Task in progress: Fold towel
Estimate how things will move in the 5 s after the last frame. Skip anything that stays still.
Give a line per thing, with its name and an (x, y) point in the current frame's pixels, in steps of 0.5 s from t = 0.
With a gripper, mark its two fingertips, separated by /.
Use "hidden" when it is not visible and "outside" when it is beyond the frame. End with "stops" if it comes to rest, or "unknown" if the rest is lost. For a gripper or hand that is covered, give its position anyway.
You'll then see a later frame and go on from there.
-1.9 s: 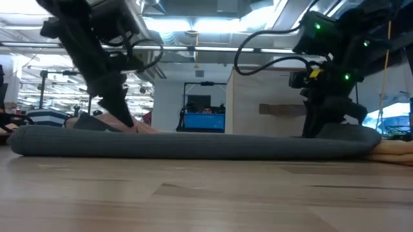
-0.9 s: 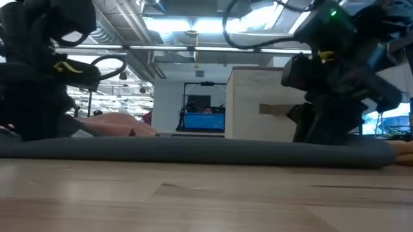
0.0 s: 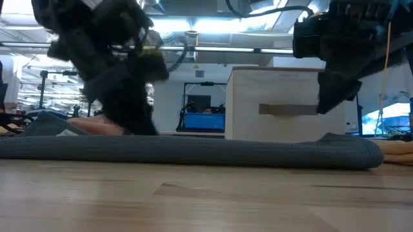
grey towel: (179, 149) (188, 150) (190, 150) (186, 148) (182, 147) (148, 140) (143, 139) (171, 139) (207, 136) (214, 135) (228, 134)
left gripper: (155, 143)/(159, 140) (159, 145)/(164, 142) (159, 145)/(164, 142) (185, 140)/(189, 138) (210, 135)/(214, 133) (223, 144)/(227, 141) (197, 119)/(201, 116) (175, 146)/(180, 144) (194, 132)/(199, 129) (166, 120)/(170, 117) (177, 148)/(181, 146)
right gripper: (322, 114)/(318, 111) (332, 128)/(353, 136) (317, 136)/(355, 140) (311, 138)/(333, 142) (306, 140)/(311, 143) (254, 83)/(259, 88) (237, 81)/(243, 86) (237, 89)/(243, 93) (227, 87)/(233, 91) (222, 87)/(228, 91) (209, 81)/(215, 86)

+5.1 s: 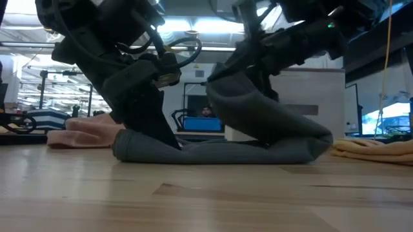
grey towel: (230, 133) (229, 136) (218, 138) (213, 138) (210, 139) (207, 140) (203, 143) (203, 144) (204, 144) (211, 144) (180, 142)
left gripper: (178, 152)/(182, 150) (177, 151)/(181, 149) (154, 133)/(158, 130) (166, 124)/(171, 121) (192, 118)/(197, 116) (196, 115)/(201, 112) (158, 115)/(162, 113) (142, 124)/(155, 120) (134, 136)/(158, 128) (140, 141)/(162, 130) (126, 135)/(141, 126)
right gripper: (207, 80)/(213, 85) (208, 99)/(215, 103) (198, 75)/(217, 95) (215, 89)/(231, 104) (242, 116)/(247, 121) (259, 134)/(257, 131) (255, 133)/(253, 129) (254, 134)/(251, 131) stops

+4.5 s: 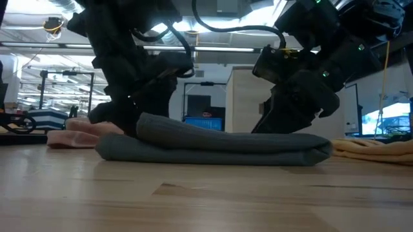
grey towel: (212, 144) (178, 142) (144, 141) (101, 136) (79, 136) (76, 138) (81, 139) (143, 143) (223, 146) (272, 148) (312, 150)
left gripper: (141, 142)/(163, 130) (125, 134)/(139, 125) (110, 127)/(116, 121) (81, 120)/(84, 114) (68, 120)/(71, 114) (61, 126)/(66, 121) (47, 135)/(53, 131) (129, 137)/(136, 131) (149, 132)/(155, 127) (168, 142)/(176, 136) (198, 120)/(202, 117)
right gripper: (254, 137)/(250, 133) (252, 135)/(248, 132) (250, 134)/(246, 130) (250, 133)/(246, 130) (250, 133)/(246, 130) (240, 120)/(237, 120) (215, 85)/(214, 95) (208, 104)/(211, 111) (291, 131)/(274, 129) (296, 135)/(277, 132) (299, 120)/(281, 122)

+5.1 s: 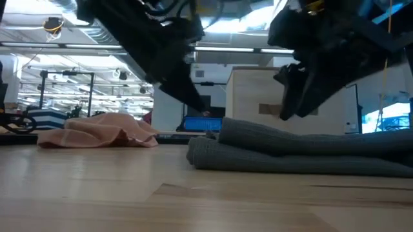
grey towel: (319, 151) (323, 155) (327, 157) (330, 155) (334, 152) stops
pink towel: (101, 131) (101, 131) (101, 131) (101, 131) (101, 131) (100, 131) (100, 131) (99, 131) (90, 119) (77, 104) (70, 103)
left gripper: (204, 114)/(208, 111) (202, 141)/(208, 137) (202, 157)/(209, 152) (204, 156)/(211, 150) (206, 154)/(214, 148) (184, 152)/(192, 146) (126, 148)/(132, 145) (67, 144)/(72, 143) (58, 93)/(64, 92) (62, 30)/(68, 28) (66, 13)/(72, 10)
right gripper: (301, 117)/(283, 120) (333, 132)/(289, 131) (350, 141)/(294, 138) (344, 141)/(297, 140) (339, 142)/(299, 142) (324, 135)/(294, 138) (294, 117)/(277, 124) (265, 99)/(260, 110) (243, 76)/(241, 88) (223, 53)/(221, 64) (200, 45)/(198, 56)

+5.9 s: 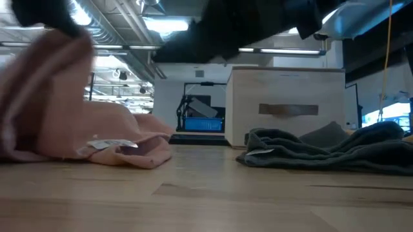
pink towel: (63, 117) (105, 112) (141, 106) (165, 115) (179, 130) (180, 129) (180, 129) (181, 129) (176, 126) (163, 93) (152, 69)
left gripper: (75, 37)/(81, 33) (149, 21)/(155, 17) (172, 26)/(178, 16) (127, 70)/(134, 60) (59, 123)/(67, 117) (51, 144)/(59, 139) (59, 144)/(67, 138) (69, 144)/(75, 138) (69, 122)/(74, 119) (64, 92)/(68, 90) (42, 0)/(46, 0)
right gripper: (155, 52)/(153, 60) (144, 59)/(148, 68) (176, 45)/(179, 51) (223, 64)/(225, 70) (258, 105)/(260, 111) (255, 100)/(257, 106) (255, 100)/(257, 106) (253, 100)/(256, 106) (252, 88)/(254, 94) (251, 61)/(254, 68) (253, 47)/(256, 55)

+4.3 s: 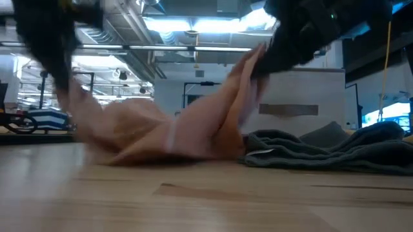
pink towel: (169, 121) (155, 52) (152, 84) (172, 78) (191, 102) (205, 89) (203, 126) (215, 131) (216, 132) (213, 132) (210, 131)
left gripper: (64, 92)/(68, 90) outside (42, 0)/(46, 0) outside (82, 32)/(86, 28) outside (74, 83)/(79, 79) (83, 85)/(88, 80) (95, 77)/(100, 73) (95, 74)/(100, 70) (95, 71)/(99, 67)
right gripper: (252, 71)/(254, 77) (251, 47)/(254, 55) (256, 48)/(257, 55) outside (280, 75)/(283, 79) outside (321, 102)/(320, 101) (336, 77)/(315, 53) outside outside outside

